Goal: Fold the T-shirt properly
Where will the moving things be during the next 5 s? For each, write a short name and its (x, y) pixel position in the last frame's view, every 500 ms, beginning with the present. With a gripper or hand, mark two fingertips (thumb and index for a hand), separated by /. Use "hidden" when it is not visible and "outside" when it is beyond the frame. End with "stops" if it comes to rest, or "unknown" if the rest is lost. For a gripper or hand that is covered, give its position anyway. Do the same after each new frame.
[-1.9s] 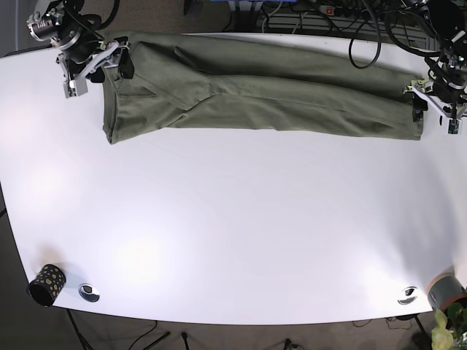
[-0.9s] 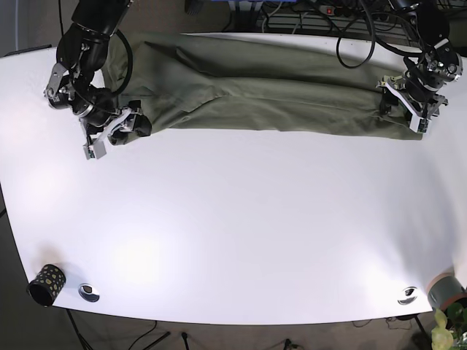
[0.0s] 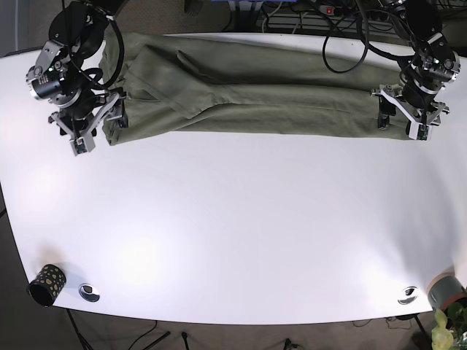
olive green T-shirt: (244, 91) (244, 91) (247, 108) (247, 121) (247, 132) (247, 132) (239, 133) (231, 133) (223, 134) (214, 134) (210, 134)
robot's left gripper: (408, 132)/(384, 127) (409, 115)/(384, 110) (404, 106)/(381, 101) (405, 121)/(381, 117) (442, 120)/(407, 123) (429, 118)/(398, 124) (414, 129)/(394, 134) (396, 127)/(393, 127) (341, 139)/(338, 138) (284, 157)/(281, 155) (272, 157)/(252, 146)
robot's right gripper: (118, 130)/(90, 136) (159, 87)/(132, 96) (171, 109)/(146, 119) (165, 140)/(141, 149) stops

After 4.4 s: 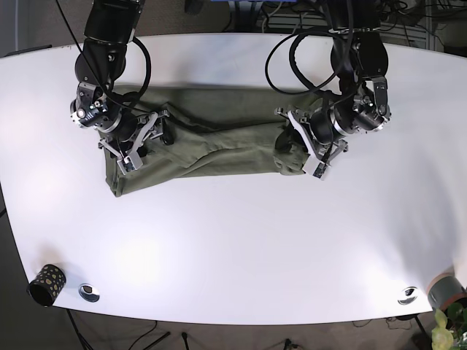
olive green T-shirt: (215, 134) (210, 134) (210, 135) (208, 134) (207, 134) (207, 134) (209, 134) (207, 135) (185, 140) (183, 144) (190, 145)
robot's left gripper: (286, 154)/(283, 153) (279, 159)/(260, 149) (248, 168)/(226, 151) (334, 152)/(312, 140) (332, 140)/(311, 129) (331, 135)/(311, 125) (331, 135)/(311, 125) (326, 151)/(305, 139) (280, 156)/(261, 143) (244, 148)/(226, 133) (244, 148)/(225, 133)
robot's right gripper: (165, 140)/(141, 149) (165, 141)/(141, 149) (168, 143)/(144, 151) (148, 164)/(121, 171) (97, 166)/(79, 159) (104, 151)/(88, 143) (143, 152)/(126, 148) (134, 146)/(132, 146) (108, 154)/(106, 155) (163, 159)/(161, 160) (188, 178)/(186, 179)

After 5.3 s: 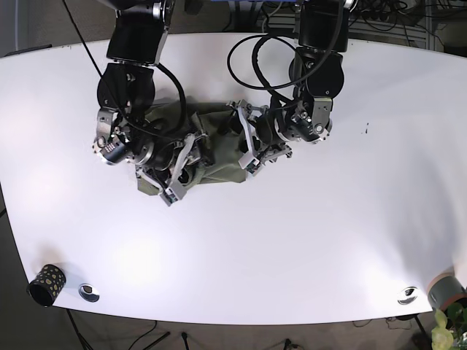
olive green T-shirt: (190, 146) (189, 148) (189, 149) (189, 149) (189, 148) (189, 147) (189, 147) (189, 147) (196, 144) (228, 150) (239, 152)
navy T-shirt with white stripes: hidden hidden hidden hidden hidden hidden hidden hidden hidden (328, 344) (255, 341)
robot's left gripper: (243, 148)/(225, 133) (238, 144)/(226, 135) (256, 158)/(244, 147) (300, 173)/(286, 165) (306, 174)/(292, 165) (309, 176)/(295, 167) (257, 160)/(247, 147) (210, 144)/(201, 131) (239, 141)/(231, 128) (284, 175)/(274, 163) (289, 188)/(277, 176)
robot's right gripper: (205, 164)/(188, 173) (207, 160)/(168, 182) (175, 145)/(140, 157) (226, 111)/(192, 136) (208, 127)/(174, 144) (248, 109)/(219, 133) (184, 148)/(150, 166) (140, 198)/(131, 199) (149, 174)/(141, 176) (156, 165)/(146, 169) (168, 168)/(159, 173)

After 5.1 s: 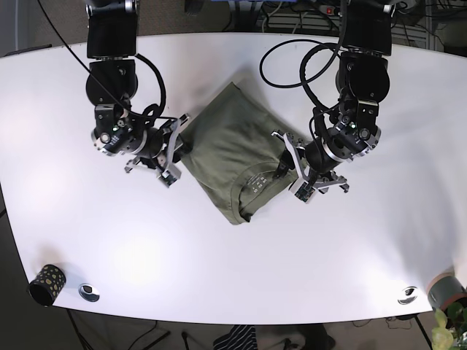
olive green T-shirt: (239, 152) (268, 148) (284, 147) (294, 150) (366, 156) (447, 139) (460, 131) stops
navy T-shirt with white stripes: (237, 340) hidden hidden (66, 332) (27, 315) (6, 279) (7, 270) (5, 252) (3, 233) (43, 237) (112, 255)
robot's left gripper: (291, 189)/(278, 179) (298, 193)/(283, 186) (312, 184)/(281, 176) (302, 163)/(269, 149) (379, 160)/(348, 152) outside/(443, 136) outside/(459, 155) (456, 202)/(423, 199) (391, 187)/(354, 183) (372, 123)/(333, 119) (363, 66)/(326, 65)
robot's right gripper: (179, 156)/(170, 162) (242, 110)/(236, 119) (233, 133)/(225, 141) (216, 145)/(206, 152) (204, 159)/(194, 165) (202, 159)/(192, 165) (196, 163)/(186, 169) (176, 186)/(166, 193) (159, 183)/(148, 187) (144, 137)/(134, 141) (136, 87)/(125, 90)

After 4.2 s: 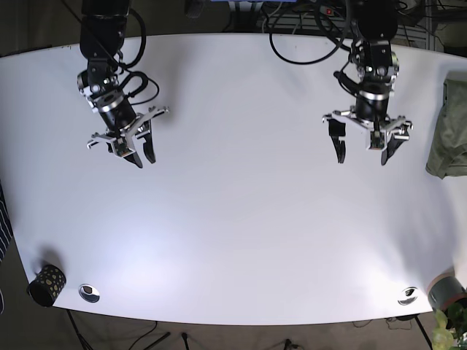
navy T-shirt with white stripes: (2, 226) (71, 244) (139, 262) (208, 281) (214, 243) (221, 206) (225, 184) stops
hand on the left: outside outside outside outside outside outside (110, 105)/(122, 97) (163, 78)/(170, 68) (161, 77)/(167, 61) (133, 116)/(145, 96) (93, 176)/(116, 157)
hand on the right: outside outside outside outside outside outside (128, 285)/(142, 285) (182, 292)/(197, 308) (172, 289)/(188, 309) (134, 274)/(156, 297) (73, 231)/(93, 252)
robot's left gripper: (382, 166)/(344, 163) (367, 99)/(329, 97) (364, 50)/(327, 50) (364, 9)/(328, 9) outside outside outside outside outside outside (372, 13)/(336, 13)
robot's right gripper: (151, 163)/(140, 167) (138, 114)/(128, 118) (139, 69)/(129, 73) (149, 20)/(138, 24) outside outside (168, 7)/(159, 7) (170, 3)/(161, 4) outside outside outside

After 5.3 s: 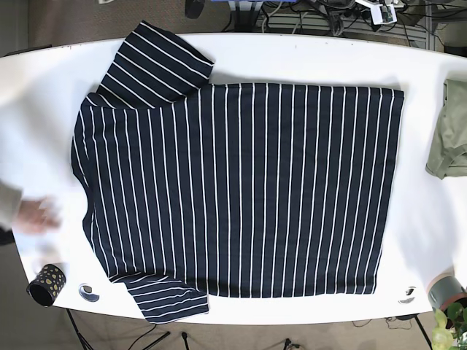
olive green T-shirt: (460, 131) (460, 131) (460, 131) (460, 131) (460, 131) (460, 131) (460, 131) (460, 147) hidden hidden hidden
hand on the right: (51, 200)/(60, 213) outside outside outside outside outside (450, 169)/(466, 176) (457, 164)/(466, 172) outside outside outside
robot's left gripper: (376, 27)/(339, 30) (378, 66)/(341, 69) (382, 73)/(347, 77) (386, 74)/(353, 78) (386, 71)/(353, 76) (386, 71)/(353, 75) (386, 71)/(353, 76) (399, 74)/(367, 80) (420, 81)/(392, 94) (417, 70)/(392, 83) (412, 89)/(387, 99)
robot's right gripper: outside (126, 47)/(110, 51) (86, 62)/(65, 62) (99, 53)/(79, 53) (110, 55)/(91, 55) (128, 54)/(110, 55) (151, 54)/(133, 56) (152, 56)/(134, 58) (143, 57)/(142, 57) stops

